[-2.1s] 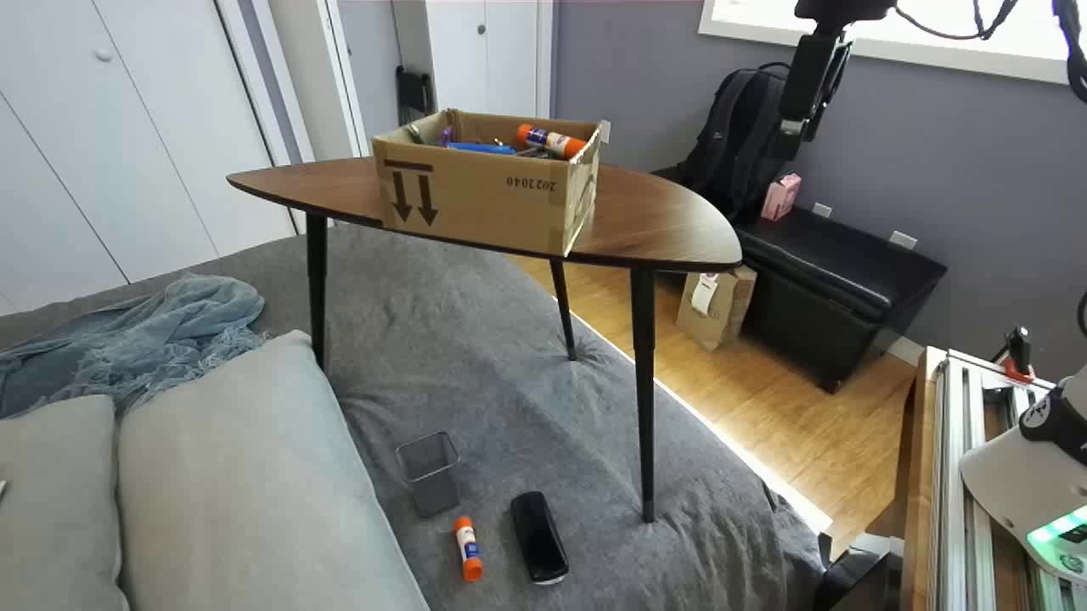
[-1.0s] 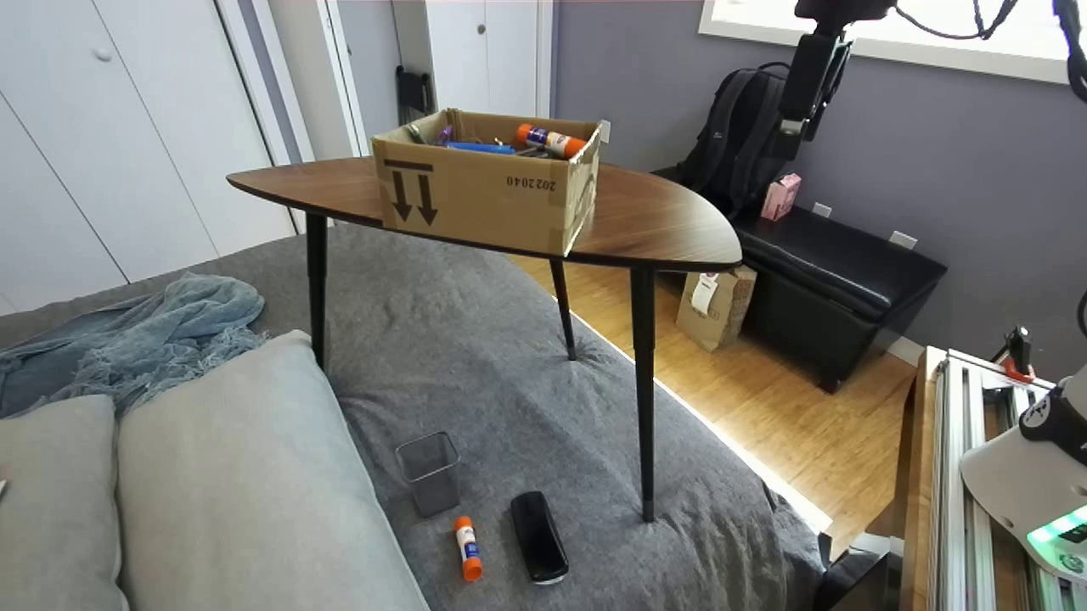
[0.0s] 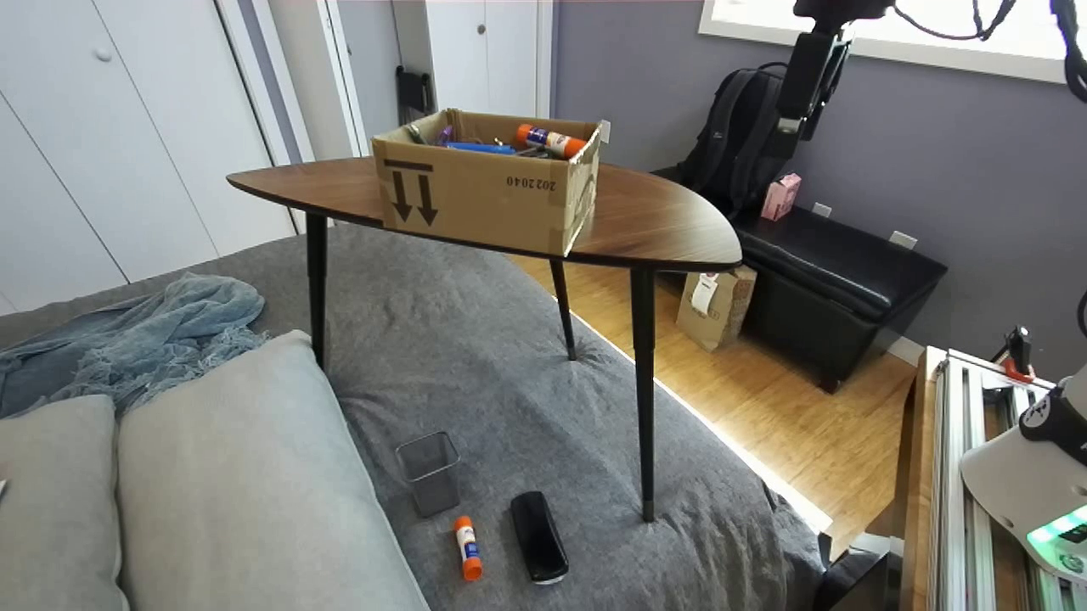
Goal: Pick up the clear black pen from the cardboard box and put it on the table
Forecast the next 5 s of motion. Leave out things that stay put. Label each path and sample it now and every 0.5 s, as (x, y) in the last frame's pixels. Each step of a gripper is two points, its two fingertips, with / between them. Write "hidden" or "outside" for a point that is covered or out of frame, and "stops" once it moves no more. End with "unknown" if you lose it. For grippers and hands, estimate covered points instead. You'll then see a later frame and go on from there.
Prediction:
gripper: (799, 138)/(780, 156) (713, 65)/(684, 71) (611, 29)/(595, 36) (597, 29)/(583, 36) (580, 51)/(576, 68) (545, 81)/(551, 109) (528, 113)/(534, 135) (526, 140)/(527, 145) (521, 145)/(523, 153) (520, 150)/(522, 157) (519, 154)/(520, 157)

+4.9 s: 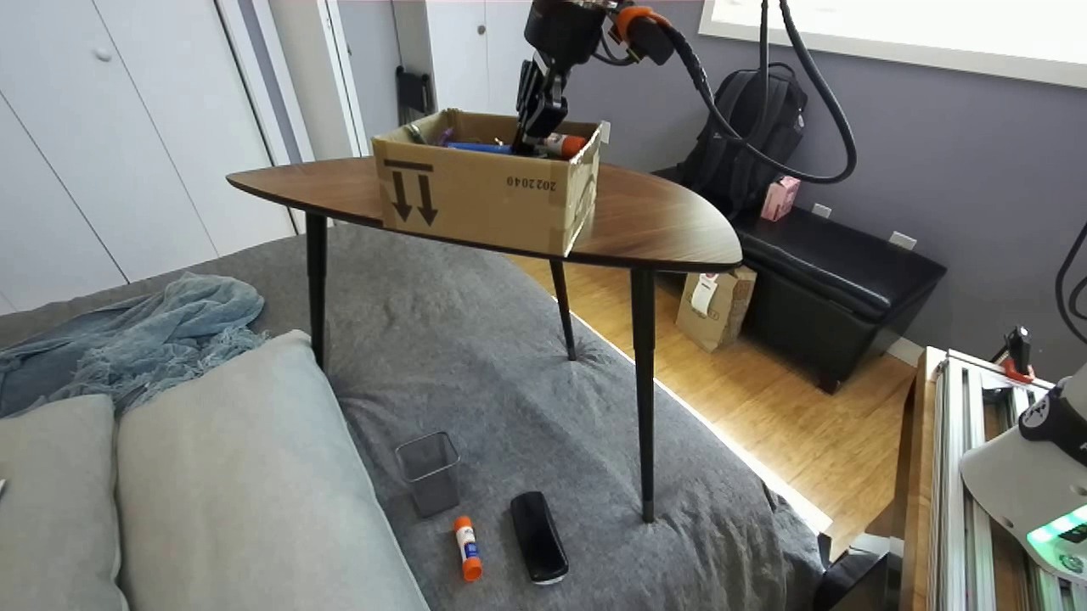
clear black pen: (516, 156) (517, 148) (550, 105) (584, 70) (611, 76) (613, 105) (616, 135) (620, 166) (624, 169) (628, 171) hidden
gripper: (519, 154)/(521, 158) (531, 142)/(532, 145) (589, 92)/(589, 94) (618, 59)/(617, 61) (639, 75)/(637, 77) (639, 109)/(637, 111) (634, 148)/(632, 149) (642, 171)/(641, 173) (636, 186)/(633, 188) (632, 171)/(623, 181) (629, 165)/(621, 175)

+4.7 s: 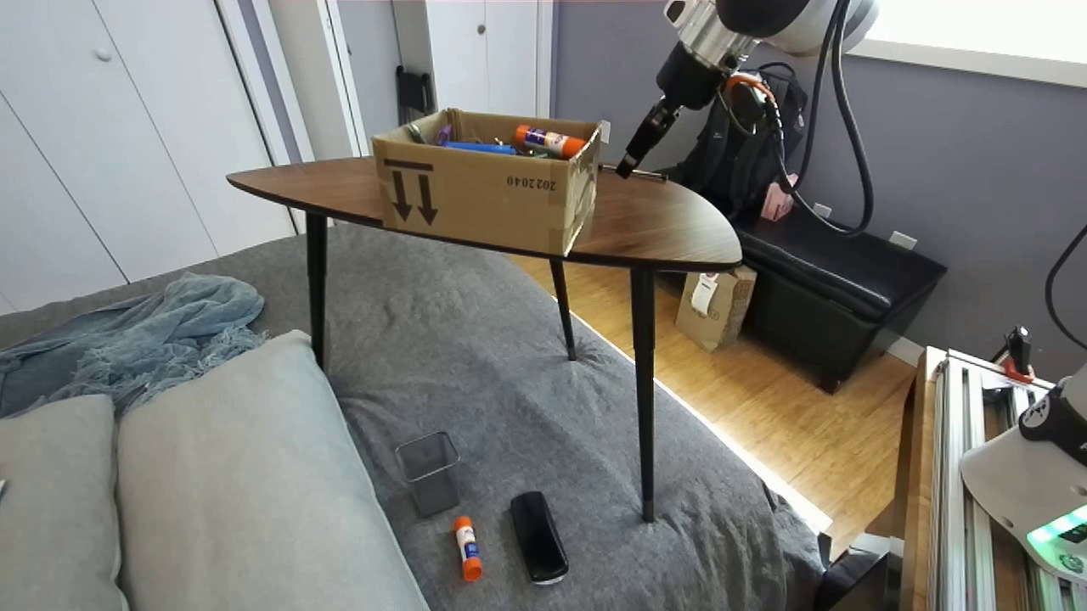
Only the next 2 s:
clear black pen: (630, 171) hidden hidden hidden (710, 353)
gripper: (629, 164)/(620, 174) (634, 164)/(625, 176) (664, 106)/(655, 115) (695, 39)/(681, 43) (713, 15)/(697, 20)

